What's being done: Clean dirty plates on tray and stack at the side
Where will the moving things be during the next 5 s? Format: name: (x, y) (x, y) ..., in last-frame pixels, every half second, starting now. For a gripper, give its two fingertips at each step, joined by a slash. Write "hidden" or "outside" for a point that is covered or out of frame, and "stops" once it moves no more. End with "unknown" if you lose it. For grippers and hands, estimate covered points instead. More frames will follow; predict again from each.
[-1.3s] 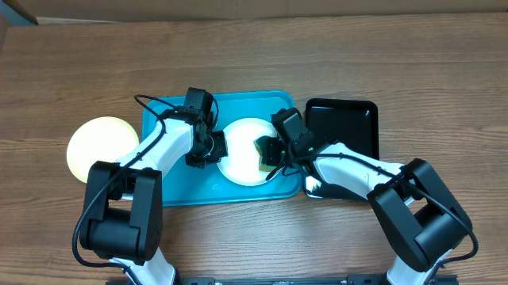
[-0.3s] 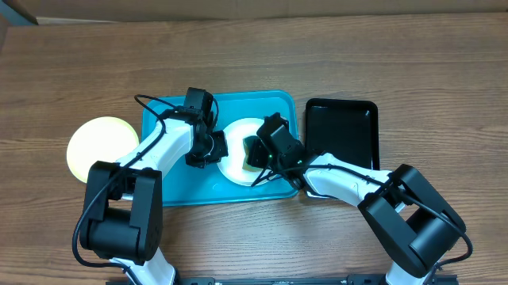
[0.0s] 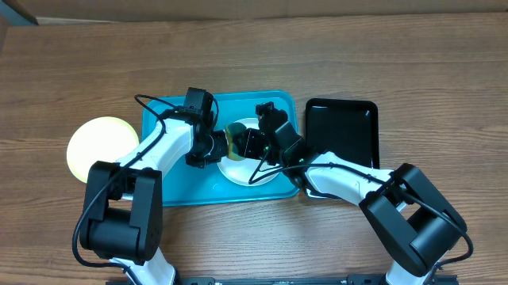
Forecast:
white plate: (251, 151) (251, 151) (251, 151) (252, 151) (252, 151) (253, 151) (253, 150) (253, 150) (253, 150) (253, 149) (242, 141)
green and yellow sponge: (236, 141) (237, 147) (238, 153) (239, 158) (239, 158) (242, 156) (261, 150) (260, 135) (337, 140) (337, 151) (338, 155)
robot's left gripper: (219, 158)/(219, 158) (219, 158)/(219, 158) (219, 158)/(219, 158) (219, 158)/(219, 158) (219, 158)/(219, 158) (219, 158)/(219, 158) (219, 157)/(220, 157) (219, 158)/(220, 158) (219, 158)/(220, 158) (220, 156)/(220, 156) (206, 152)/(206, 152)
robot's right gripper: (237, 138)/(237, 138) (245, 153)/(245, 153) (244, 153)/(244, 153) (241, 155)/(241, 155) (242, 154)/(242, 154) (243, 156)/(243, 156) (263, 144)/(263, 144) (262, 130)/(262, 130) (341, 135)/(341, 135) (341, 146)/(342, 147) (324, 145)/(358, 155)

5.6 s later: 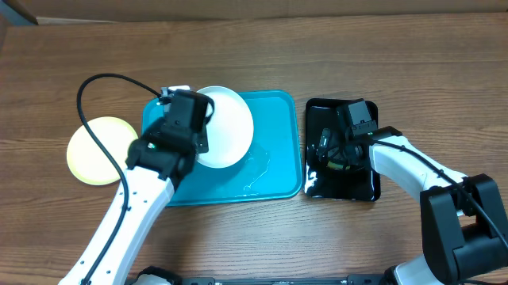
white plate: (220, 127) (227, 116) (233, 114) (228, 120) (164, 137) (100, 153) (93, 161) (100, 155) (102, 150) stops
robot's left gripper: (180, 129)/(180, 129) (196, 124)/(196, 124) (205, 116)/(205, 116) (209, 120)/(209, 120) (106, 150)/(106, 150) (62, 187)/(63, 187) (68, 187)/(69, 184) (76, 180)/(92, 151) (143, 153)/(167, 135) (171, 158)/(200, 146) (185, 154)/(203, 149)
robot's right gripper: (324, 145)/(358, 155) (324, 145)/(358, 155) (324, 145)/(358, 155) (324, 145)/(358, 155) (324, 145)/(358, 155) (325, 145)/(358, 155) (325, 145)/(358, 155) (325, 145)/(358, 155) (322, 138)/(356, 149) (317, 130)/(349, 140) (339, 127)/(339, 127)

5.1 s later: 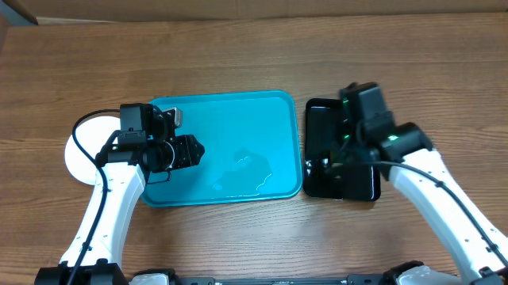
robot's left gripper: (186, 153)/(202, 149) (185, 154)/(204, 149) (185, 154)/(204, 149) (185, 154)/(204, 149) (181, 152)/(194, 149) (171, 148)/(185, 145) (154, 142)/(163, 140) (144, 140)/(160, 135) (148, 124)/(162, 121) (147, 125)/(159, 122) (156, 130)/(156, 130)
robot's right gripper: (328, 134)/(328, 134) (287, 180)/(287, 180) (287, 195)/(287, 195) (288, 205)/(290, 204) (302, 137)/(318, 138) (297, 124)/(311, 126) (299, 136)/(312, 137) (300, 139)/(313, 140) stops

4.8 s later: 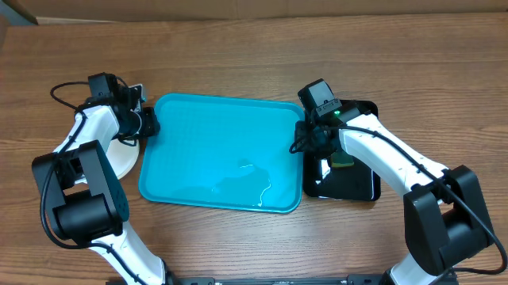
robot's left gripper: (153, 128)/(158, 126) (150, 133)/(165, 130) (134, 116)/(166, 107) (125, 81)/(163, 75) stops
robot's right gripper: (301, 143)/(314, 144) (300, 143)/(315, 144) (302, 122)/(322, 124) (314, 102)/(354, 108) (315, 102)/(354, 108) (384, 69)/(433, 80) (473, 140)/outside (422, 144)/(459, 145) (397, 150)/(431, 153) (376, 159)/(414, 161) (371, 162)/(414, 159)

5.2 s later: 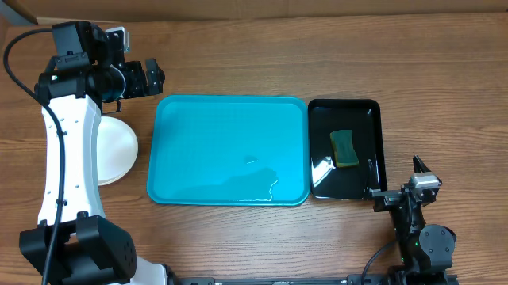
robot's left gripper: (126, 82)/(163, 75) (126, 82)/(163, 75) (111, 71)/(156, 67) (93, 133)/(158, 144) (137, 181)/(185, 187) (115, 155)/(171, 166) (134, 160)/(175, 158) (138, 170)/(178, 165) stops

